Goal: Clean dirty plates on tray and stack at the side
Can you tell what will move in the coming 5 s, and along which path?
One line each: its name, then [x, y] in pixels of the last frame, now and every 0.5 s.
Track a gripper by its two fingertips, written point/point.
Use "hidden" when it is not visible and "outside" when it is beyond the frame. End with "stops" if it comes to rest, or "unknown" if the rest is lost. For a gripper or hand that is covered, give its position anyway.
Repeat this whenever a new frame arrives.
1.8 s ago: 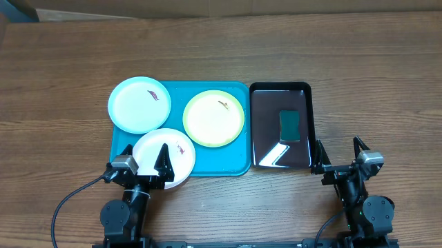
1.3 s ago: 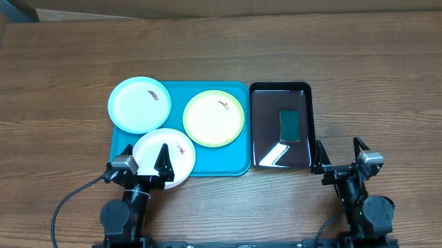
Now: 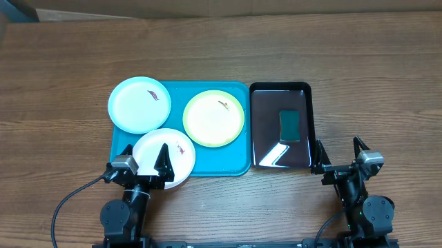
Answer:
robot's left gripper: [132, 146]/[165, 145] [132, 146]/[165, 145] [132, 146]/[165, 145] [132, 146]/[165, 145] [136, 145]/[168, 146] [126, 140]/[164, 143] [132, 116]/[166, 109] [165, 116]/[178, 113] [179, 124]/[187, 122] [183, 128]/[187, 127] [186, 123]/[186, 123]
robot's right gripper: [318, 141]/[354, 138] [318, 141]/[354, 138] [318, 141]/[354, 138] [318, 141]/[354, 138] [319, 139]/[354, 135] [329, 129]/[365, 127] [304, 93]/[339, 97] [290, 99]/[311, 104] [284, 100]/[305, 101] [284, 103]/[304, 104] [284, 114]/[304, 115]

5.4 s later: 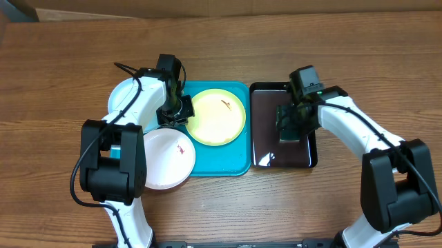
green sponge: [289, 126] [289, 126] [289, 126] [289, 126] [290, 119] [287, 117] [286, 116] [283, 111] [278, 105] [247, 93] [227, 101]
robot's right gripper: [278, 122]/[298, 122] [283, 129]/[301, 128] [281, 127]/[299, 126] [290, 127]/[291, 127] [292, 115]/[292, 115] [289, 116]/[289, 116] [289, 116]/[289, 116] [289, 102]/[289, 102] [285, 116]/[285, 116] [252, 82]/[252, 82] [232, 99]/[232, 99]

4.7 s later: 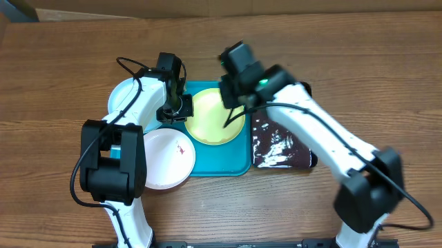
yellow plate: [215, 116] [215, 116] [214, 117] [213, 118] [212, 118] [212, 118] [213, 118] [213, 114] [212, 98] [225, 85] [248, 92]
green sponge: [230, 95] [224, 105] [222, 108] [219, 111] [228, 108] [285, 114] [287, 121] [288, 116] stops
robot's left gripper: [185, 119]/[185, 119] [185, 119]/[185, 119] [185, 119]/[185, 119] [184, 120]/[184, 120] [183, 120]/[183, 120] [183, 120]/[184, 119] [182, 120]/[189, 119] [186, 121]/[187, 121] [180, 98]/[180, 98] [187, 76]/[187, 76] [220, 80]/[220, 80]
robot's right gripper: [235, 91]/[235, 91] [233, 99]/[233, 99] [234, 103]/[234, 103] [223, 110]/[223, 110] [230, 106]/[230, 106] [286, 113]/[286, 113] [281, 119]/[294, 118] [304, 96]/[324, 102] [329, 92]/[350, 105] [345, 81]/[370, 98] [346, 79]/[371, 96]

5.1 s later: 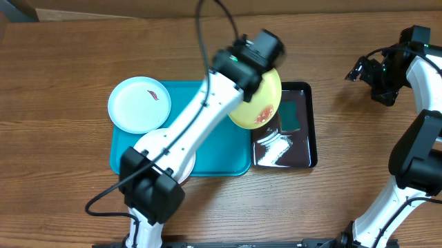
yellow plate: [254, 96] [274, 101] [292, 106] [276, 96] [228, 68] [143, 65] [64, 102] [69, 112] [76, 112] stops
robot's left gripper: [226, 83]/[226, 83] [259, 90]/[259, 90] [280, 98]/[280, 98] [279, 97]/[279, 98] [232, 81]/[232, 81] [82, 74]/[82, 74] [35, 128]/[35, 128] [55, 135]/[57, 133] [61, 122]/[70, 110] [118, 107]/[134, 98] [138, 120]/[152, 116]

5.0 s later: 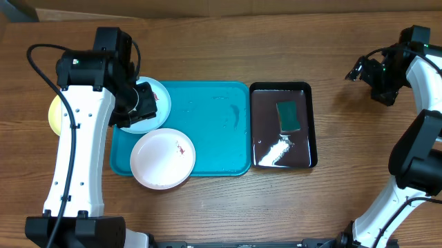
pale pink plate: [163, 158] [163, 158] [163, 158] [163, 158] [163, 158] [163, 158] [165, 158] [178, 156] [190, 154] [200, 143] [206, 132]
robot's left gripper: [138, 120]/[152, 116] [121, 142]/[137, 134] [115, 169]/[127, 158] [122, 171]/[134, 161] [123, 172]/[135, 162] [128, 179]/[139, 170] [133, 183]/[143, 175] [140, 181]/[141, 180] [150, 171]/[150, 171] [172, 154]/[172, 154] [180, 143]/[180, 143]

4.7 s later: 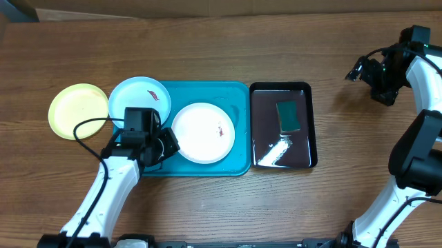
pale pink plate: [203, 133] [208, 132] [209, 132] [210, 132] [209, 130] [208, 127] [207, 125] stops
robot's left gripper: [175, 144]/[175, 144] [175, 143]/[183, 139] [163, 125]/[175, 121] [178, 132]/[185, 131] [180, 133]/[180, 133] [179, 137]/[179, 136] [179, 134]/[179, 134] stops
robot's right gripper: [346, 79]/[371, 96] [346, 79]/[371, 96] [346, 79]/[371, 96] [346, 79]/[371, 96] [346, 79]/[371, 96] [346, 79]/[371, 96] [346, 79]/[371, 96] [336, 81]/[355, 99] [302, 92]/[329, 96] [278, 112]/[304, 108] [276, 119]/[300, 115]

